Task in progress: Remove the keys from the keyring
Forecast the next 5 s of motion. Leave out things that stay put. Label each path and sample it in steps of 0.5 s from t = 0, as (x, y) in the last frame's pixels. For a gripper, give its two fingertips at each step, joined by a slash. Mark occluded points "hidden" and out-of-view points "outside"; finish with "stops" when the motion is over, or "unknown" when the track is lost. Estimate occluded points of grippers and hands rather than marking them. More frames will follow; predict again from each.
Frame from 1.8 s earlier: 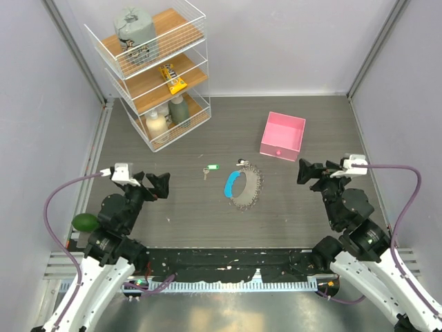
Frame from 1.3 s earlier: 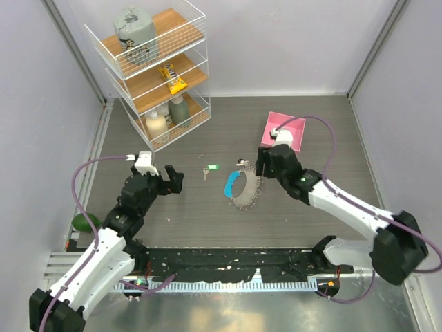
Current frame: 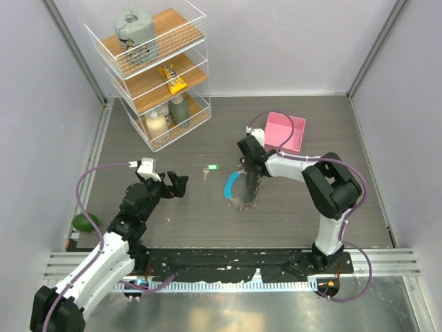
metal keyring holder with blue handle: (244, 187) (238, 187) (227, 190) (223, 205) (225, 209) (225, 209) (224, 208) (223, 206) (224, 206) (226, 207) (228, 209)
black-headed key: (242, 162) (242, 161) (230, 163) (220, 177) (221, 179) (220, 178) (219, 175) (216, 173) (213, 175) (217, 176) (221, 178)
robot's left gripper: (165, 174)/(186, 176) (167, 173)/(188, 176) (176, 166)/(194, 172) (191, 160)/(203, 178) (206, 165)/(213, 189) (215, 169)/(222, 194) (221, 168)/(226, 181) (215, 176)/(216, 177) (206, 180)/(206, 181) (215, 177)/(215, 178) (221, 168)/(227, 181)
robot's right gripper: (251, 167)/(255, 166) (251, 164)/(251, 164) (227, 163)/(228, 163) (222, 179)/(222, 179) (223, 178)/(223, 177) (223, 178)/(223, 177) (222, 177)/(222, 176) (221, 175)/(221, 175) (223, 176)/(223, 175) (224, 176)/(224, 175) (226, 178)/(226, 177)

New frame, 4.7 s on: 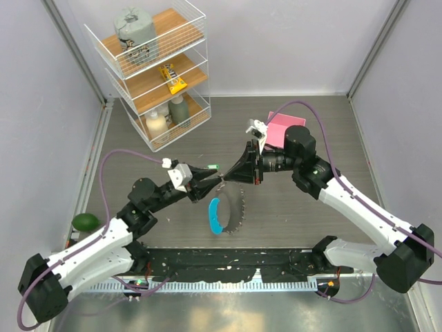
metal keyring holder with blue handle: (227, 208) (229, 210) (229, 210) (229, 211) (225, 192) (221, 198) (230, 201) (236, 193) (230, 200) (230, 205) (232, 201)
robot's left gripper: (217, 171)/(221, 178) (223, 169)/(229, 183) (228, 177)/(231, 184) (222, 181)/(223, 181) (215, 180)/(215, 181) (219, 180)/(219, 180) (222, 183)/(222, 184) (225, 184)/(225, 185) stops
robot's right gripper: (225, 177)/(225, 176) (226, 178)/(226, 177) (226, 178)/(226, 177) (226, 179)/(226, 178) (230, 186)/(231, 178) (234, 181)/(236, 172) (232, 178)/(235, 169) (233, 184)/(234, 173) (225, 190)/(226, 183) (230, 187)/(230, 186) (233, 188)/(233, 187)

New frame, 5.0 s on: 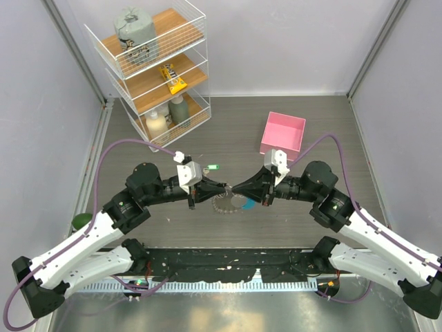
metal keyring holder with blue handle: (232, 201) (235, 203) (239, 199) (245, 199) (241, 190) (234, 194) (226, 197) (227, 198) (229, 199) (227, 199) (224, 199)
black-headed key: (223, 185) (226, 185) (229, 182) (231, 180) (227, 182) (225, 184) (224, 181) stops
robot's left gripper: (224, 187)/(225, 188) (227, 188)/(227, 189) (231, 185)/(231, 186) (235, 186)/(235, 186) (229, 187)/(229, 187) (228, 189)/(228, 189) (226, 184)/(226, 185) stops
robot's right gripper: (233, 188)/(233, 187) (235, 191)/(235, 191) (236, 188)/(236, 187) (239, 187)/(239, 186) (243, 180)/(243, 179) (242, 180)/(242, 180) (237, 186)/(237, 185) (234, 185)/(237, 177) (228, 188)/(230, 180) (227, 190)/(229, 181) (227, 183)/(228, 182)

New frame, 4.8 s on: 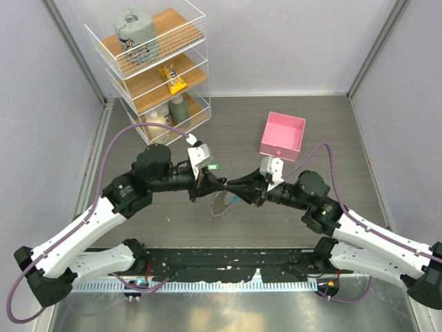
metal keyring holder with blue handle: (224, 201) (224, 195) (230, 195) (234, 195) stops
robot's right gripper: (226, 185)/(227, 181) (231, 182)/(231, 181) (237, 182)/(237, 181) (237, 182)/(237, 181) (238, 183)/(238, 183) (239, 185)/(240, 184) (239, 188)/(239, 187) stops

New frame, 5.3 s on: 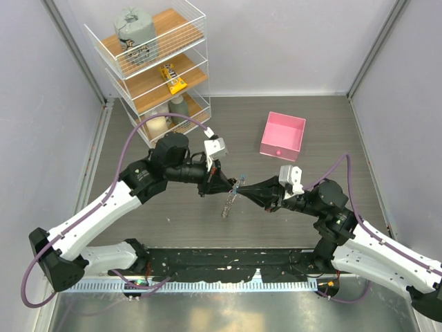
metal keyring holder with blue handle: (233, 196) (240, 200) (237, 200) (238, 199) (238, 197) (234, 193) (227, 189) (228, 193) stops
black-headed key: (231, 181) (229, 180) (229, 179) (234, 180) (231, 179) (225, 177) (221, 175) stops
robot's left gripper: (232, 186)/(232, 187) (229, 184)/(229, 185) (228, 185)/(228, 185) (235, 185)/(235, 186) (233, 182)/(233, 183) (227, 181)/(227, 182) (224, 180)/(224, 181) stops
robot's right gripper: (237, 190)/(237, 189) (237, 190)/(237, 189) (238, 189)/(238, 188) (236, 192)/(236, 192) (241, 187)/(241, 187) (240, 182)/(240, 182) (235, 180)/(236, 178) (232, 181)/(235, 176) (228, 182)/(231, 176) (225, 179)/(228, 173) (225, 176)/(226, 176)

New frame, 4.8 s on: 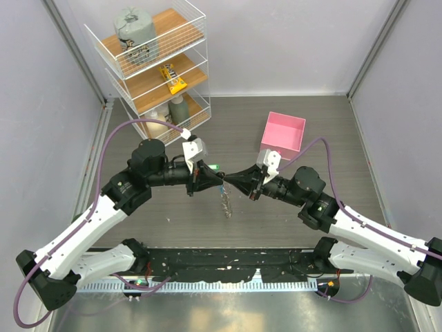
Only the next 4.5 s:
metal keyring holder with blue handle: (226, 198) (229, 189) (232, 190) (231, 192) (228, 194) (223, 195) (224, 196) (223, 197) (221, 200) (218, 194)
robot's left gripper: (223, 181)/(223, 181) (223, 179)/(223, 179) (225, 180)/(225, 181) (226, 181)/(226, 182) (226, 182)/(226, 182) (225, 181)/(225, 182) (218, 183)/(219, 183) (218, 184)/(218, 185) stops
robot's right gripper: (225, 177)/(225, 176) (235, 176)/(235, 176) (235, 179)/(235, 179) (235, 181)/(235, 180) (231, 185)/(231, 184) (229, 184)/(229, 183) (227, 185)/(227, 184) (222, 185)/(222, 184) (221, 188)/(221, 188) (220, 188)/(220, 185)

